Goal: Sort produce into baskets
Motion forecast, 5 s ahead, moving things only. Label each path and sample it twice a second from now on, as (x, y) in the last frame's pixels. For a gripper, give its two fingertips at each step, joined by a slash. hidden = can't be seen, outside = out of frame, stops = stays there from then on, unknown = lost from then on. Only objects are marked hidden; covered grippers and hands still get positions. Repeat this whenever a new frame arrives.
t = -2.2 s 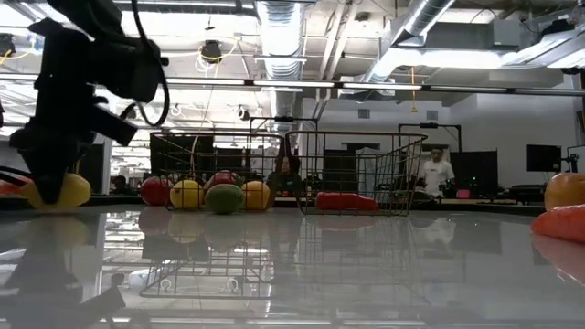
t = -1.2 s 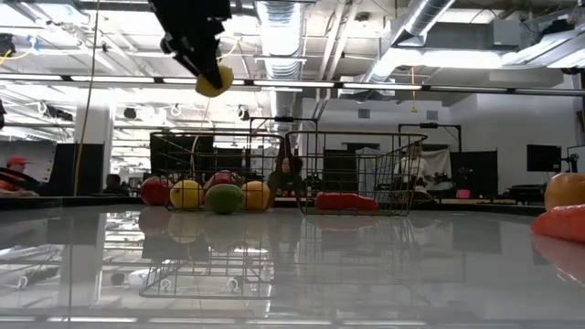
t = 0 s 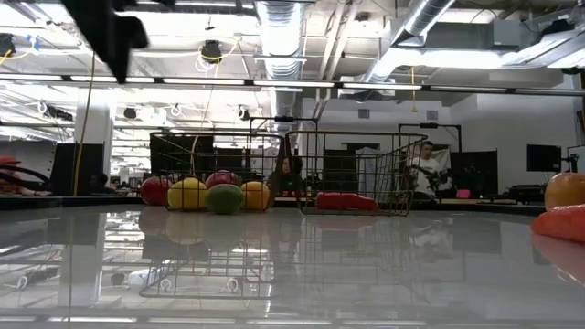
dark green lime: hidden hidden hidden hidden hidden (43, 163) (149, 118) (204, 121) (206, 178) (226, 195) (228, 196)
robot's left gripper: (124, 83)/(109, 64) (33, 71)/(16, 54) outside outside outside (48, 165)/(41, 162) (196, 98)/(201, 103) (212, 97)/(224, 105) (227, 97)/(238, 102) (231, 125)/(248, 134) (218, 148)/(240, 163)

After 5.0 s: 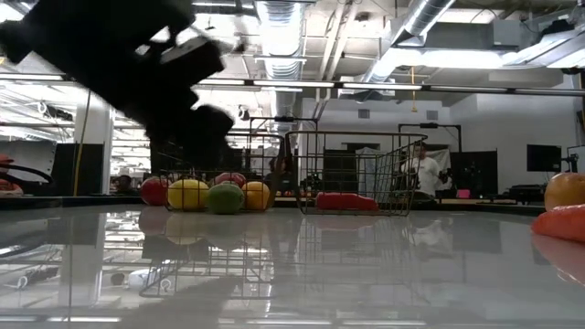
green lime: (224, 198) (225, 198) (230, 199) (233, 199) (234, 179) (235, 129) (235, 79) (225, 82) (218, 148) (216, 175) (216, 175)
robot's left gripper: (218, 148)/(240, 163) (207, 185)/(228, 192) (214, 186)/(244, 190) (207, 187)/(245, 186) (233, 206)/(274, 215) (237, 203)/(265, 211) (245, 115)/(272, 115) (229, 94)/(248, 94) (196, 117)/(217, 122) (165, 120)/(186, 120) (152, 142)/(172, 142)

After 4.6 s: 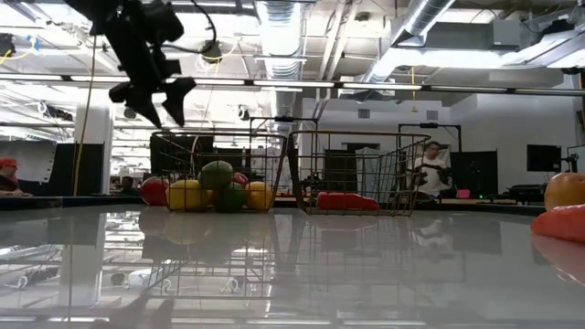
orange carrot: (563, 224) (563, 224) (563, 224) (563, 224) (563, 224) (563, 224) (556, 223) (537, 219) (509, 205) (447, 149) (384, 92)
robot's left gripper: (161, 126)/(181, 126) (154, 145)/(173, 145) (156, 155)/(175, 155) (179, 130)/(194, 128) (225, 83)/(231, 74) (253, 39)/(255, 21) outside outside outside outside outside
robot's right gripper: outside outside (404, 0)/(412, 4) (394, 2)/(403, 4) (394, 16)/(396, 31) (546, 124)/(492, 130) outside/(562, 163) outside/(532, 186) (562, 228)/(479, 206) (507, 185)/(476, 178) (373, 96)/(366, 84)

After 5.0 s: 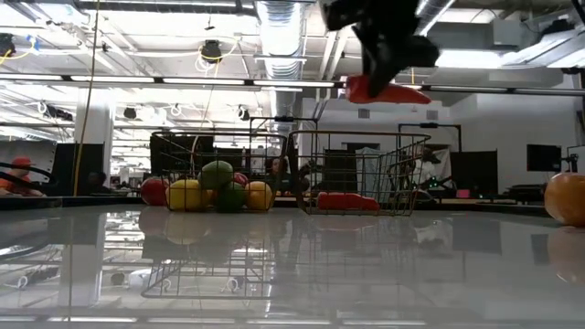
orange carrot: (384, 92) (377, 129) (369, 165) (362, 202) (364, 202) (364, 202) (364, 202) (364, 202) (364, 202) (364, 202) (347, 201)
small orange pumpkin: (569, 198) (569, 198) (569, 198) (569, 198) (572, 198) (573, 196) (513, 146) (424, 95) (375, 91) (375, 144) (368, 194)
robot's right gripper: (373, 96)/(366, 84) (364, 120)/(361, 104) (417, 100)/(406, 91) (518, 149)/(510, 139) outside/(551, 177) outside/(569, 198) (547, 164)/(515, 148) (397, 96)/(398, 80) (354, 95)/(363, 84) (352, 105)/(365, 94) (398, 98)/(399, 96)

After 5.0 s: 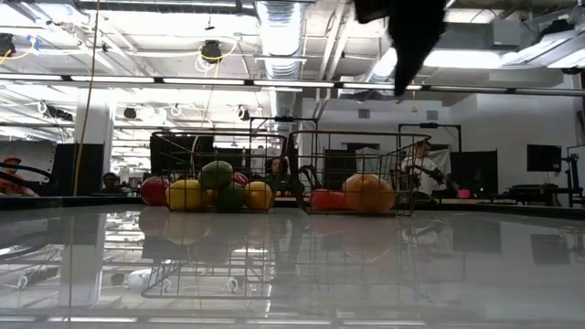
small orange pumpkin: (368, 194) (355, 195) (355, 195) (355, 195) (355, 195) (355, 195) (342, 195) (333, 195) stops
red bell pepper: hidden hidden hidden hidden (475, 96) (372, 82) (375, 154) (383, 192) stops
robot's right gripper: (398, 98)/(399, 96) (583, 69)/(524, 90) outside outside (413, 48)/(413, 54) (348, 81)/(363, 74) (371, 112)/(381, 103) (534, 127)/(515, 129) outside outside outside

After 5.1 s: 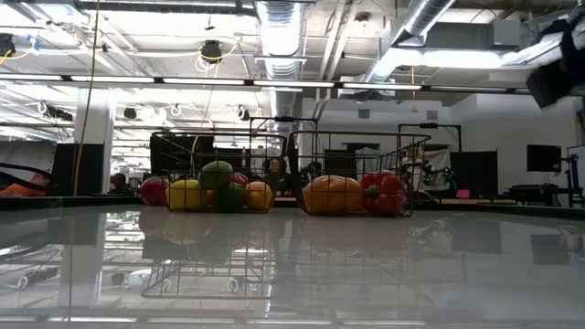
small dark vegetable: hidden hidden hidden hidden hidden (558, 164) (394, 90) hidden hidden hidden hidden
robot's right gripper: outside (551, 139)/(549, 139) outside outside outside (560, 169)/(554, 165) (389, 93)/(391, 90) (386, 114)/(391, 108) (494, 90)/(484, 97) outside outside

